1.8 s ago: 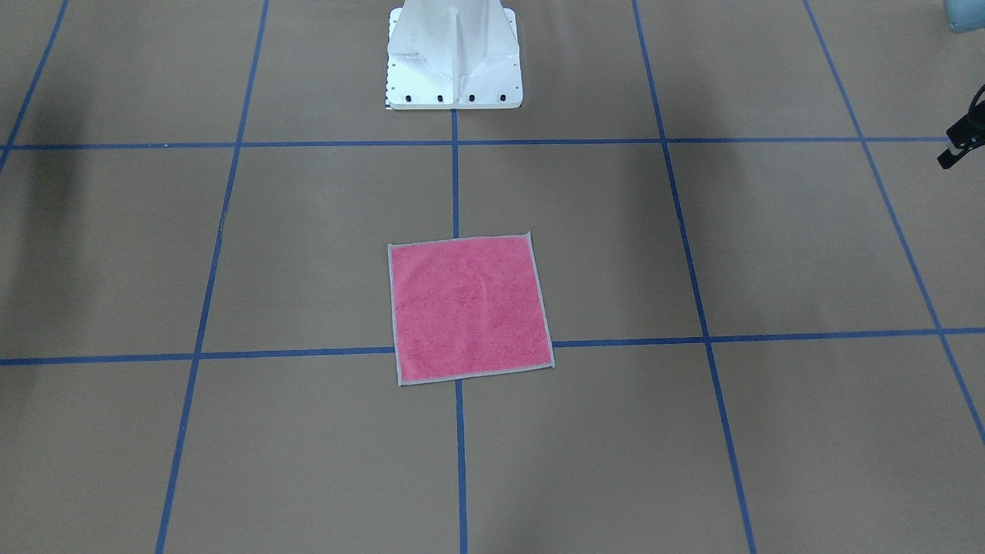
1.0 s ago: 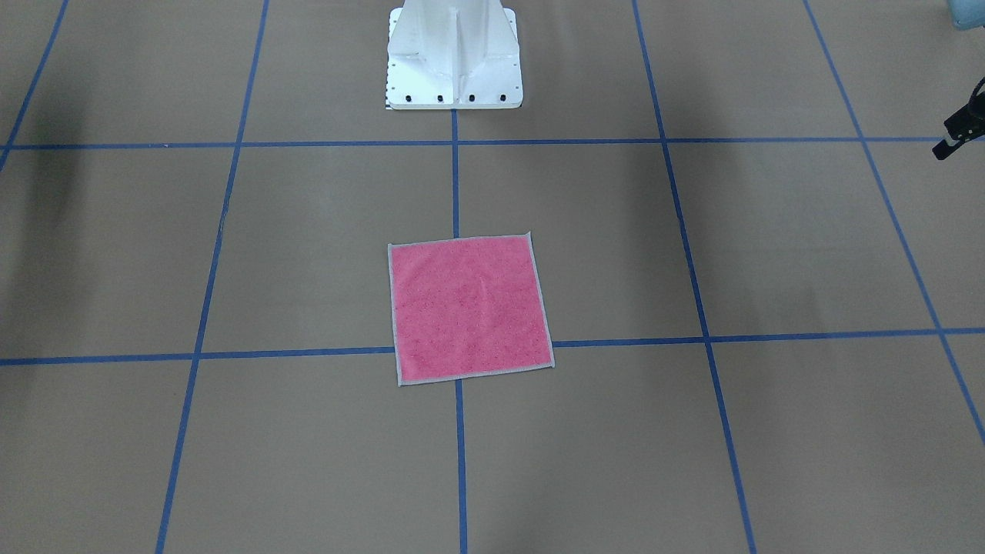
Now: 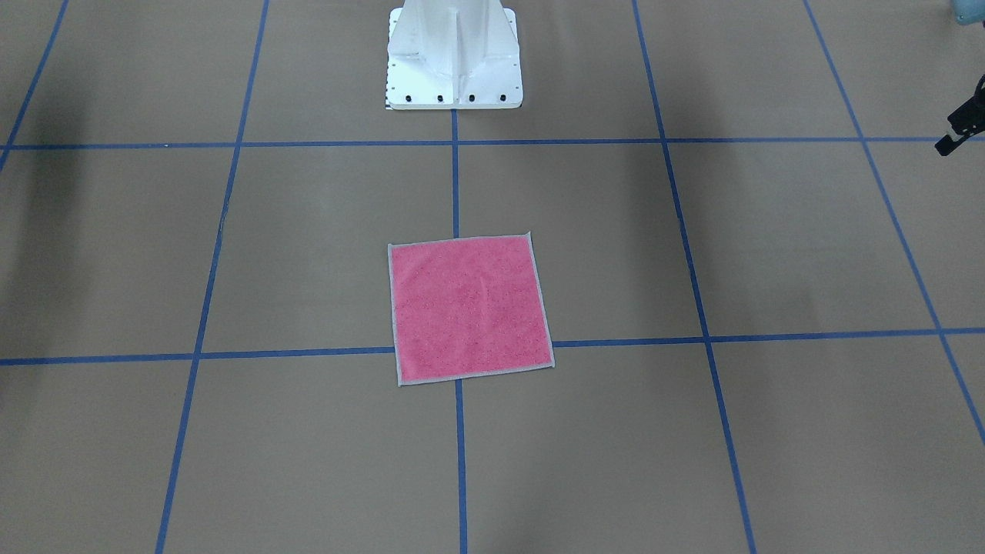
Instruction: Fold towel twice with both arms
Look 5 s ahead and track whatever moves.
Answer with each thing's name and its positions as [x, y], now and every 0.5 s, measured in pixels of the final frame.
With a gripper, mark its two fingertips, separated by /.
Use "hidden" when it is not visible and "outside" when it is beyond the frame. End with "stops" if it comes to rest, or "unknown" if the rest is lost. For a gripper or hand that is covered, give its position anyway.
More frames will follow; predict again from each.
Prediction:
robot's left gripper: outside/[940, 153] outside/[938, 156] [966, 170]/[919, 169] [929, 182]/[887, 184] [856, 198]/[815, 205] [723, 211]/[683, 225] [674, 209]/[634, 223] stops
robot's right gripper: outside outside [146, 248]/[97, 248] [312, 247]/[269, 239] [385, 250]/[346, 237] [409, 258]/[374, 243] [407, 262]/[379, 250] [404, 262]/[381, 250] [406, 259]/[385, 248] [407, 256]/[389, 247] [395, 253]/[395, 253]

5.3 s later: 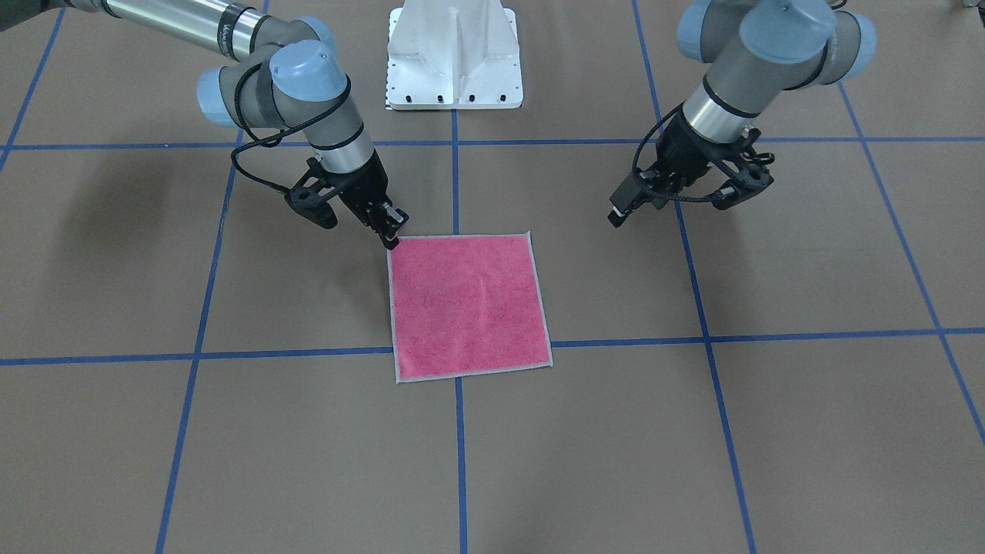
pink and grey towel: [469, 306] [461, 295] [458, 290] [456, 286] [456, 286] [456, 286] [456, 286] [455, 285] [452, 283] [449, 281] [451, 294]
robot's left gripper: [654, 207]/[615, 223] [597, 202]/[558, 217] [554, 207]/[518, 222] [542, 219]/[509, 232] [537, 223]/[509, 234] [534, 226]/[511, 235] [530, 228]/[514, 235] [523, 231]/[520, 232] [514, 227]/[513, 227] [500, 234]/[499, 235] [518, 275]/[518, 275]
robot's right gripper: [394, 247]/[393, 247] [394, 230]/[394, 230] [397, 221]/[397, 221] [396, 218]/[396, 217] [395, 217]/[395, 217] [395, 217]/[395, 217] [395, 217]/[395, 217] [395, 218]/[395, 217] [394, 215]/[394, 215] [388, 212]/[388, 211] [386, 250]/[386, 249]

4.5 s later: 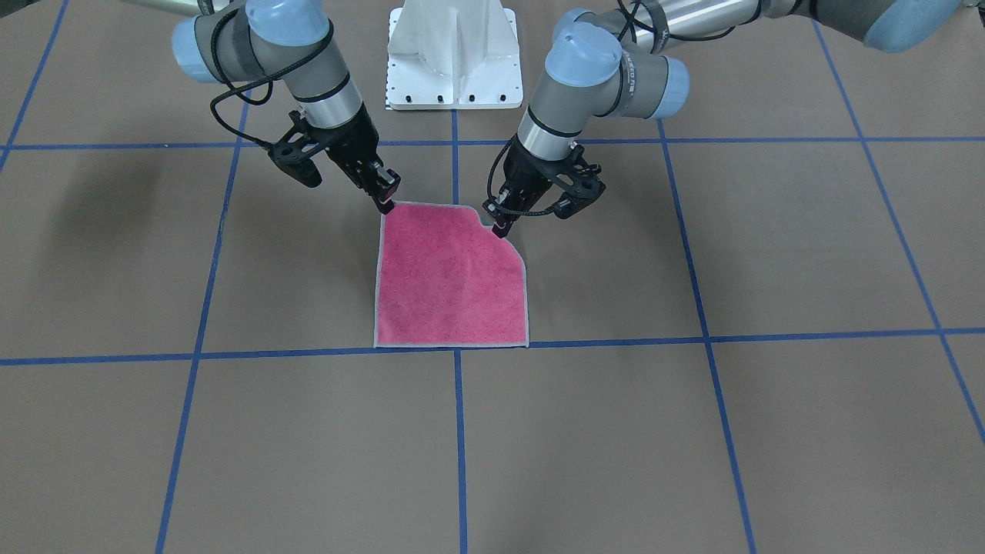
pink and grey towel: [449, 280] [451, 294] [452, 307] [453, 315] [453, 317] [454, 320] stops
robot's left gripper: [499, 233]/[499, 233] [518, 273]/[517, 273] [523, 301]/[523, 302] [524, 311]/[523, 312] [525, 321]/[525, 321] [541, 317]/[523, 336] [549, 307]/[518, 338] [548, 302]/[516, 333] stops
robot's right gripper: [389, 211]/[389, 211] [386, 248]/[386, 248] [385, 290]/[385, 290] [390, 312]/[390, 312] [387, 322]/[384, 318] [395, 339]/[372, 311] [396, 338]/[366, 301] [404, 323]/[374, 292] [403, 316]/[372, 290] [395, 327]/[366, 302] [399, 325]/[371, 301]

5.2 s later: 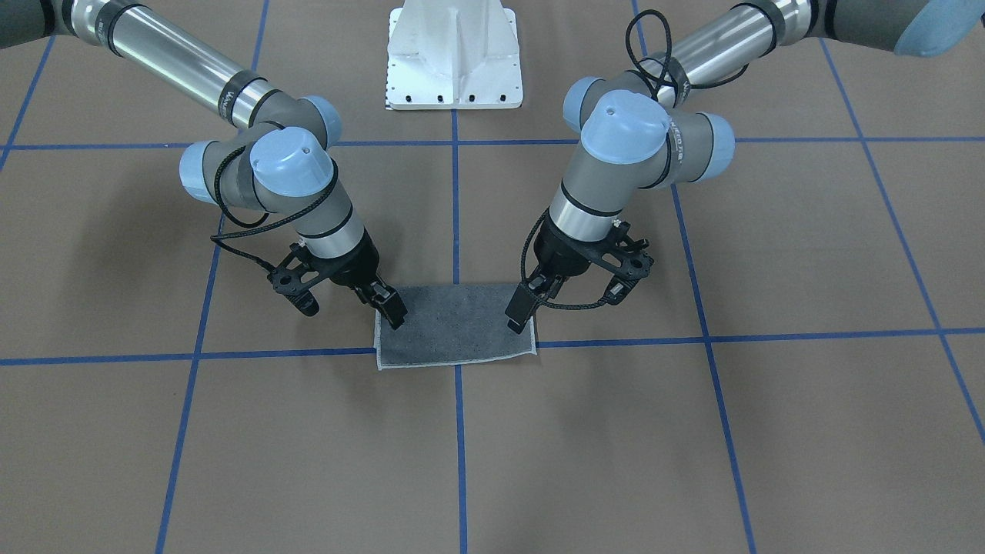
pink and grey towel: [456, 325] [456, 325] [456, 325] [456, 325] [456, 325] [456, 325] [456, 325] [456, 325] [456, 323] [456, 316] [456, 299]
robot's right gripper: [398, 325]/[370, 301] [398, 324]/[373, 303] [388, 312]/[386, 310] [390, 293]/[387, 290] [395, 277]/[391, 274] [396, 306]/[379, 290] [390, 317]/[371, 300] [391, 323]/[375, 309] [386, 316]/[385, 315] [387, 300]/[387, 300] [404, 256]/[404, 256]

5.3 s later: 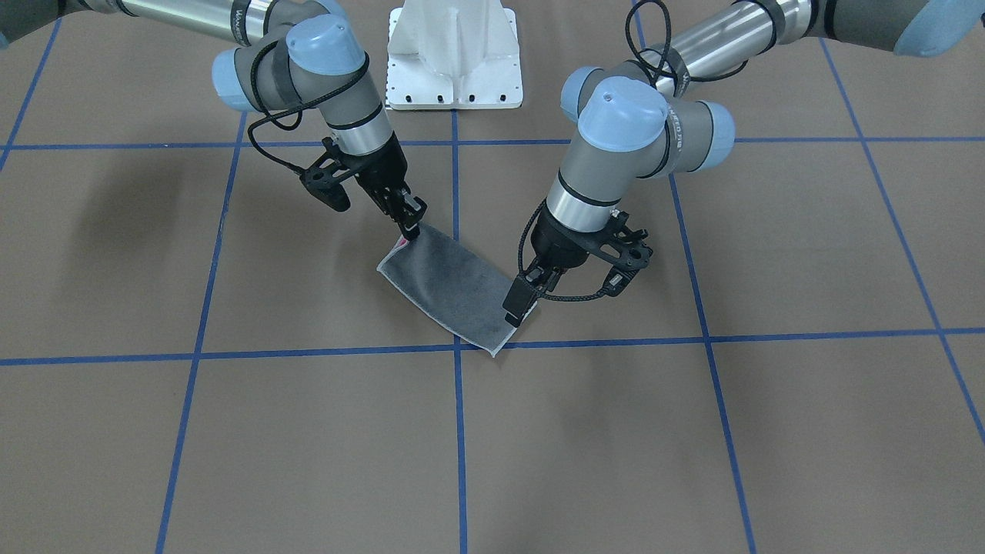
pink and grey towel: [456, 288] [461, 278] [468, 264] [475, 252] stops
robot's left gripper: [545, 290]/[513, 321] [545, 290]/[513, 321] [549, 283]/[516, 314] [562, 266]/[531, 296] [572, 260]/[541, 290] [571, 255]/[540, 285] [550, 235]/[517, 261] [529, 202]/[499, 224] [510, 192]/[490, 208] [501, 182]/[483, 195] [491, 183]/[484, 189]
robot's right gripper: [414, 237]/[413, 237] [427, 223]/[426, 223] [444, 201]/[444, 201] [462, 189]/[462, 189] [476, 187]/[476, 187] [481, 197]/[460, 188] [437, 222]/[399, 202] [414, 239]/[375, 218] [409, 242]/[370, 221] stops

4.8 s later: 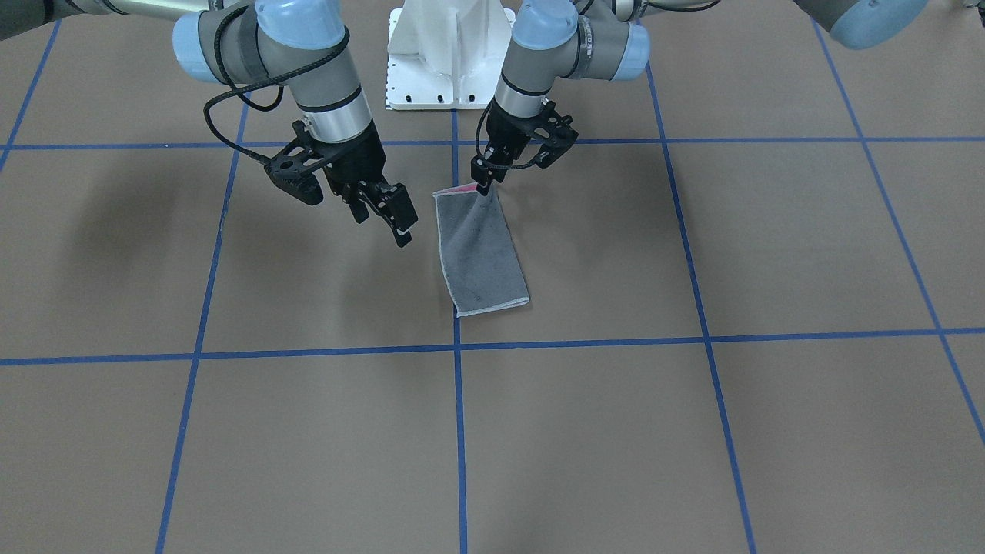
pink and grey towel: [480, 251] [480, 251] [491, 244] stops
robot's left gripper: [497, 180]/[481, 192] [488, 187]/[488, 187] [516, 181]/[515, 182] [528, 175]/[519, 180] [542, 164]/[512, 181] [545, 169]/[515, 181] [546, 179]/[521, 188] [542, 187]/[520, 196] [542, 192]/[521, 200] [540, 192]/[520, 200] [533, 196]/[524, 200]

